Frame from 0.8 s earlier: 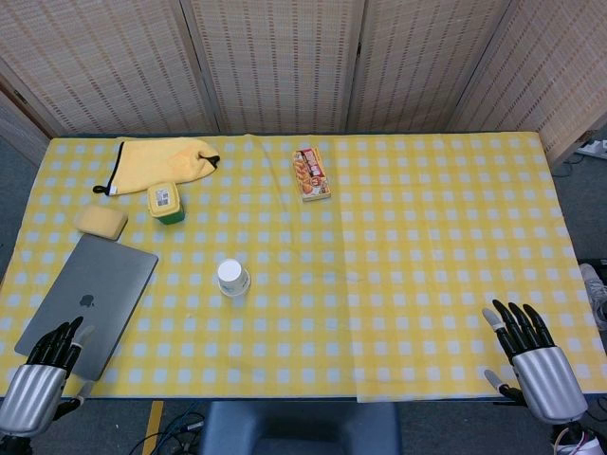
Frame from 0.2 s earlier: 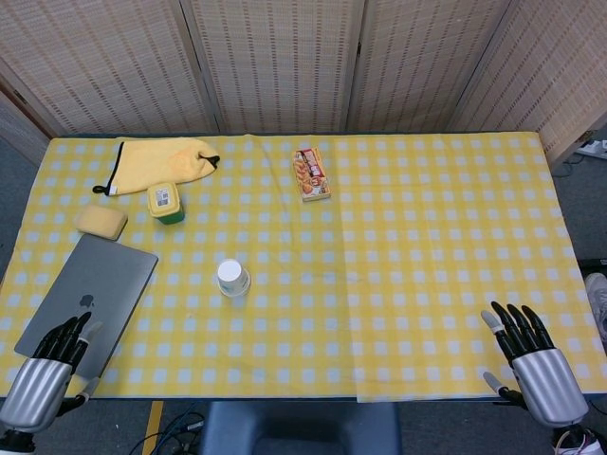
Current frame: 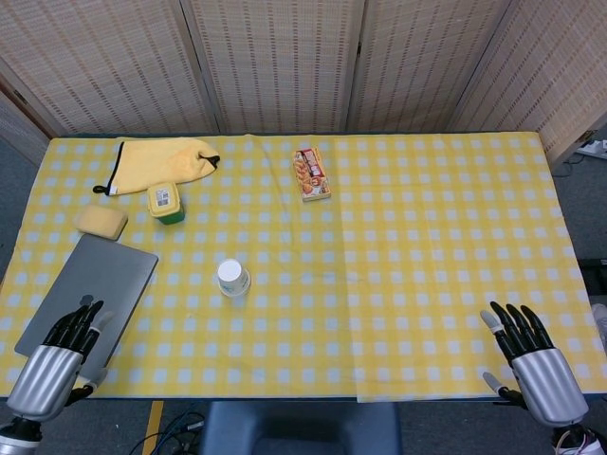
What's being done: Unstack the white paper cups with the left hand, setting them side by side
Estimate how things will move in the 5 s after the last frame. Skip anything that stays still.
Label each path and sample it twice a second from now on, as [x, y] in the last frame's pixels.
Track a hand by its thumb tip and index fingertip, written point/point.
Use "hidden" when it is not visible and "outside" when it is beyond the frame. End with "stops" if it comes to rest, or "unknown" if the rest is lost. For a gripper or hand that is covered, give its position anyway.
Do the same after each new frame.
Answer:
left robot hand: [105, 370]/[113, 313] [157, 342]/[180, 286] [202, 311]/[228, 265] [220, 291]/[246, 253] [216, 283]/[239, 250] [214, 283]/[235, 251] [214, 284]/[235, 254] [216, 284]/[236, 255] [217, 283]/[234, 258] [220, 283]/[235, 258] [223, 282]/[238, 257]
right robot hand: [485, 373]/[481, 312] [483, 367]/[480, 304] [487, 360]/[487, 296] [489, 356]/[489, 292] [489, 356]/[489, 292] [489, 357]/[489, 293] [490, 357]/[490, 293] stops

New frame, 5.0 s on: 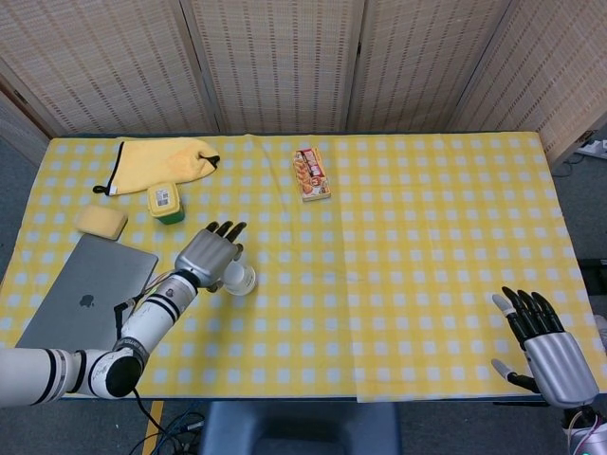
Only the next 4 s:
white paper cup: [238, 278] [245, 272] [242, 270] [230, 269] [203, 270] [194, 275] [199, 280] stops
left robot hand: [223, 282]/[238, 257] [229, 277]/[244, 252] [225, 276]/[241, 250] [212, 277]/[226, 249] [185, 277]/[197, 250] [176, 281]/[187, 255] [181, 285]/[193, 259] [183, 287]/[201, 246] [161, 309]/[179, 253]
right robot hand: [493, 360]/[493, 296] [495, 358]/[496, 294] [494, 358]/[494, 294] [492, 362]/[491, 298] [486, 364]/[483, 300] [483, 363]/[479, 300] [484, 363]/[481, 299] [486, 365]/[484, 301] [488, 366]/[486, 302]

